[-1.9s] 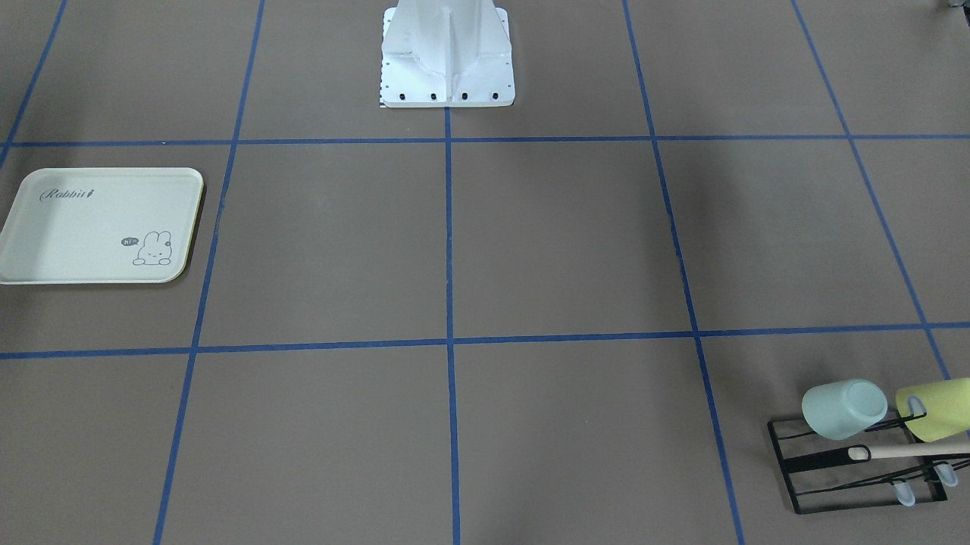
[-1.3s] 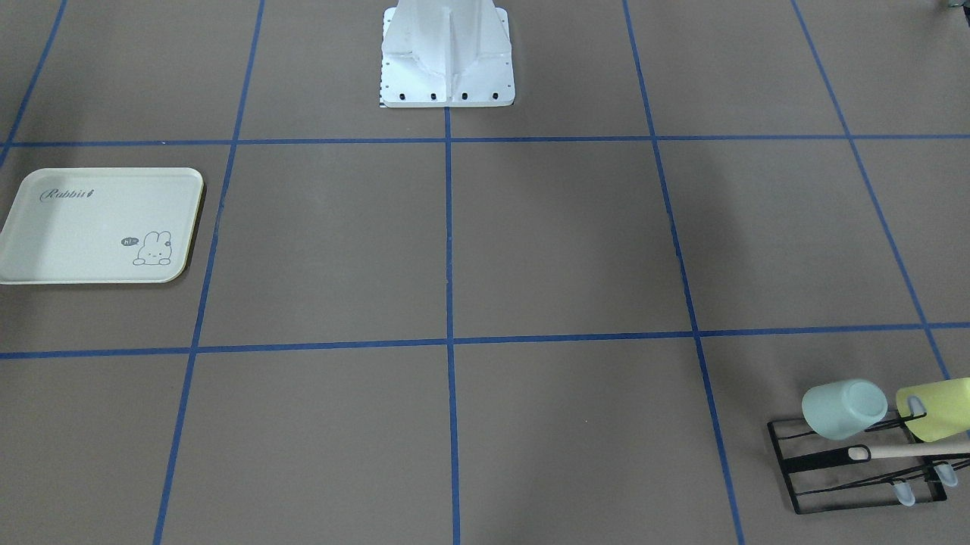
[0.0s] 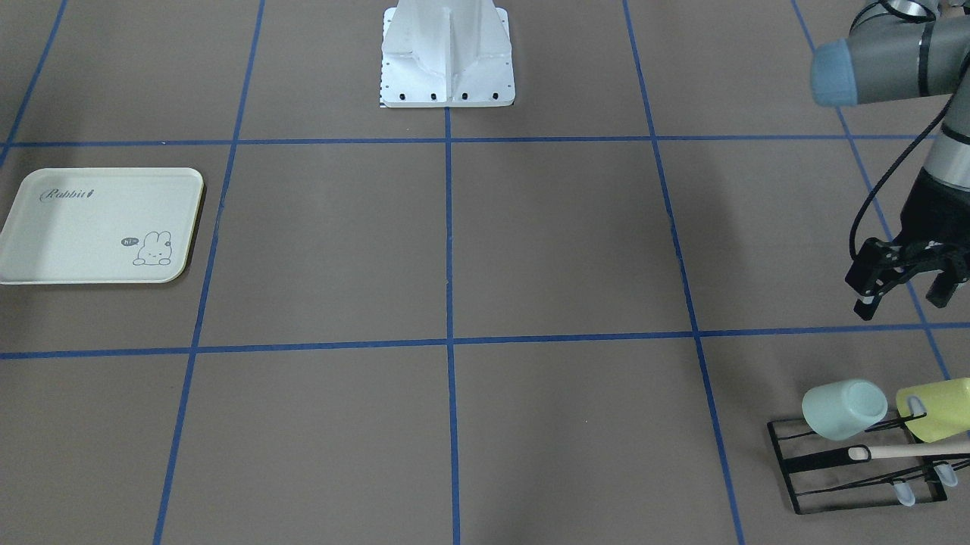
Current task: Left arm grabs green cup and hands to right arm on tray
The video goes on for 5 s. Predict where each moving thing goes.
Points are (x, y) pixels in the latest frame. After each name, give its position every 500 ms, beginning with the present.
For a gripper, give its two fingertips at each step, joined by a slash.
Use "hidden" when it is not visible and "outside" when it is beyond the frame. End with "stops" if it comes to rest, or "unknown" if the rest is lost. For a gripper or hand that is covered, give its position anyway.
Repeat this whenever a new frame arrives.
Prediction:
robot's left gripper: (929, 305)/(861, 316) (907, 343)/(842, 357) (896, 369)/(836, 382) (886, 378)/(826, 391) (881, 385)/(822, 398) (879, 389)/(820, 402) (879, 395)/(819, 409) (880, 395)/(821, 410) (881, 396)/(822, 410) (881, 398)/(823, 412) (878, 404)/(832, 416)

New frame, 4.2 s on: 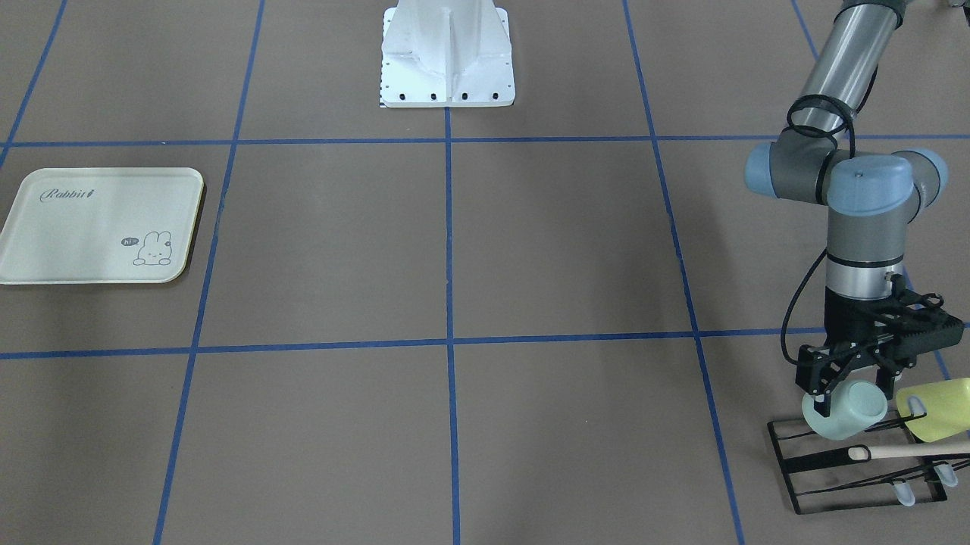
pale green cup: (844, 409) (847, 411) (849, 413) (855, 414) (865, 414) (891, 409) (895, 399) (892, 395) (837, 372) (769, 344) (701, 316)
robot's left gripper: (881, 396)/(822, 411) (881, 400)/(827, 413) (876, 407)/(833, 418) (883, 409)/(839, 419) (892, 409)/(845, 418) (933, 409)/(883, 417) (932, 394)/(881, 400) (928, 390)/(877, 394) (899, 390)/(855, 397) (797, 361)/(767, 368) (717, 312)/(693, 319)
robot's right gripper: outside outside outside outside outside outside outside (36, 333)/outside (155, 291)/(125, 310) (290, 209)/(269, 230) (383, 120)/(355, 157)

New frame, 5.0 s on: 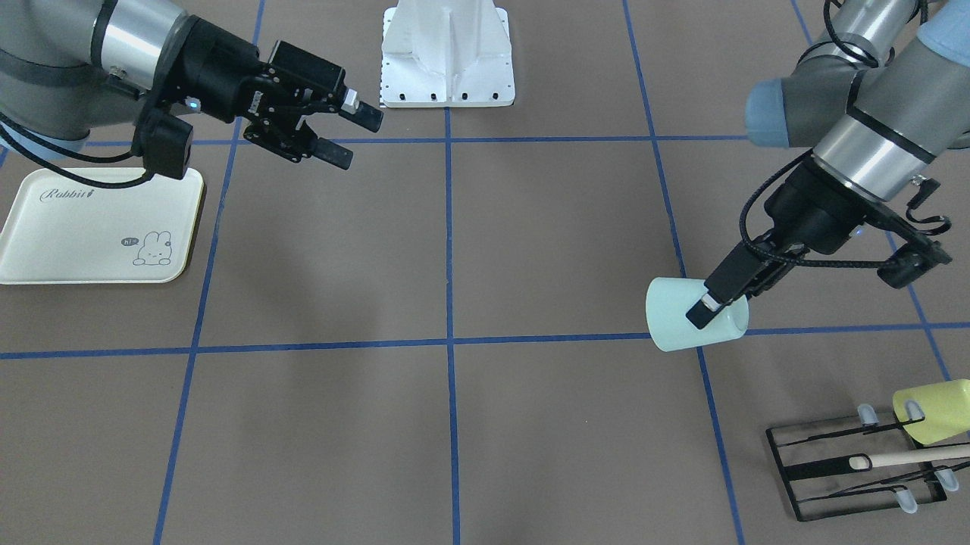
pale green cup: (696, 313) (676, 252) (657, 191) (640, 135) (646, 108) (652, 81) (619, 75) (578, 75) (536, 74) (518, 71) (501, 68)
robot's left gripper: (712, 307)/(688, 314) (662, 246)/(644, 250) (640, 193)/(624, 191) (656, 155)/(656, 138) (674, 117)/(693, 95) (659, 101)/(689, 87) (615, 97)/(641, 88) (565, 97)/(585, 91) (535, 92)/(553, 88) (512, 87)/(528, 84) (497, 83)/(510, 80)
robot's right gripper: (387, 113)/(360, 152) (419, 70)/(393, 123) (426, 68)/(399, 123) (428, 67)/(402, 123) (429, 63)/(403, 121) (437, 45)/(413, 108) (447, 39)/(426, 95) (449, 44)/(429, 94) (449, 48)/(431, 95) (454, 52)/(435, 98) (454, 58)/(438, 98)

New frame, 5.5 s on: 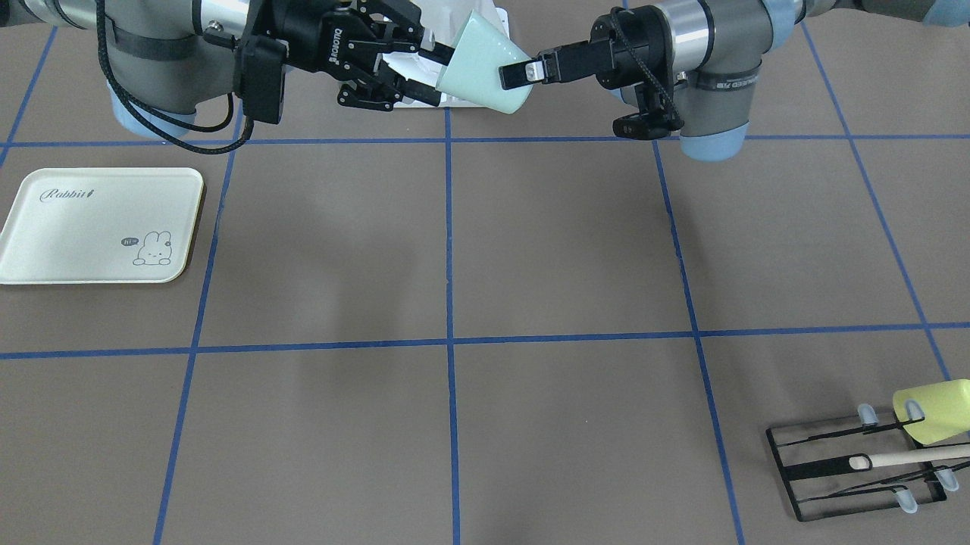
pale green cup: (485, 65) (481, 63) (476, 62) (472, 61) (470, 60) (469, 58) (468, 56) (424, 103) (377, 152) (297, 209) (198, 270)
robot's left gripper: (487, 79)/(500, 77) (484, 77)/(497, 74) (480, 76)/(492, 74) (475, 74)/(486, 71) (476, 75)/(487, 73) (478, 75)/(493, 72) (481, 74)/(498, 71) (485, 77)/(502, 75) (484, 80)/(500, 73) (485, 111)/(490, 88) (503, 153)/(495, 112)
robot's right gripper: (455, 63)/(440, 99) (455, 67)/(442, 99) (454, 72)/(444, 97) (454, 75)/(444, 98) (452, 81)/(447, 94) (455, 85)/(452, 91) (452, 87)/(451, 91) (436, 100)/(435, 104) (369, 164)/(367, 167) (285, 251)/(283, 253) (184, 309)/(180, 311)

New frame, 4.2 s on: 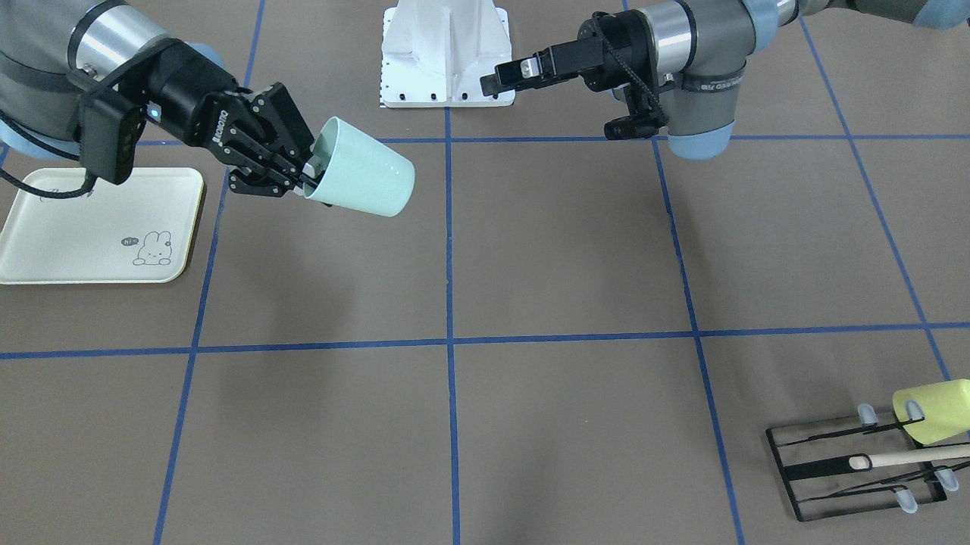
pale green cup: (361, 170) (262, 231) (163, 292) (104, 286) (61, 250) (42, 223) (60, 210) (78, 196) (87, 191) stops
robot's left gripper: (484, 86)/(498, 76) (488, 125)/(488, 95) (516, 169)/(503, 125) (552, 200)/(516, 156) (614, 213)/(560, 180) (680, 218)/(617, 193) (691, 221)/(628, 199) (696, 224)/(634, 203) stops
robot's right gripper: (340, 195)/(338, 198) (249, 278)/(246, 280) (144, 318)/(140, 320) (27, 323)/(22, 324) outside (19, 224)/(15, 225) (51, 201)/(47, 203) (67, 201)/(64, 202) (72, 206)/(68, 207) (84, 202)/(60, 212) (80, 181)/(23, 205)

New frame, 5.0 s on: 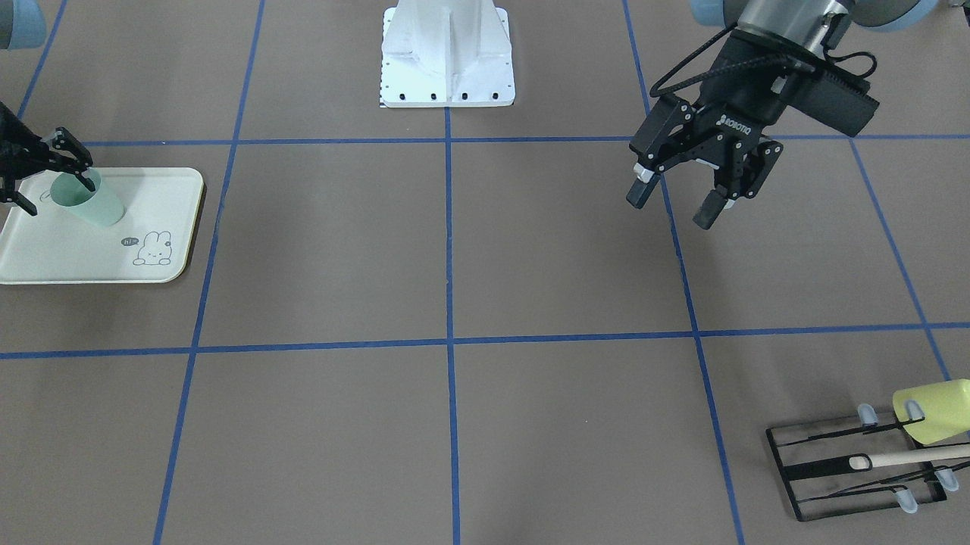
robot's left gripper: (699, 226)/(639, 207) (723, 235)/(662, 218) (871, 257)/(792, 249) outside/(909, 236) outside outside outside outside outside stops
robot's right gripper: (76, 179)/(19, 204) (34, 170)/outside outside outside outside outside outside outside outside outside outside

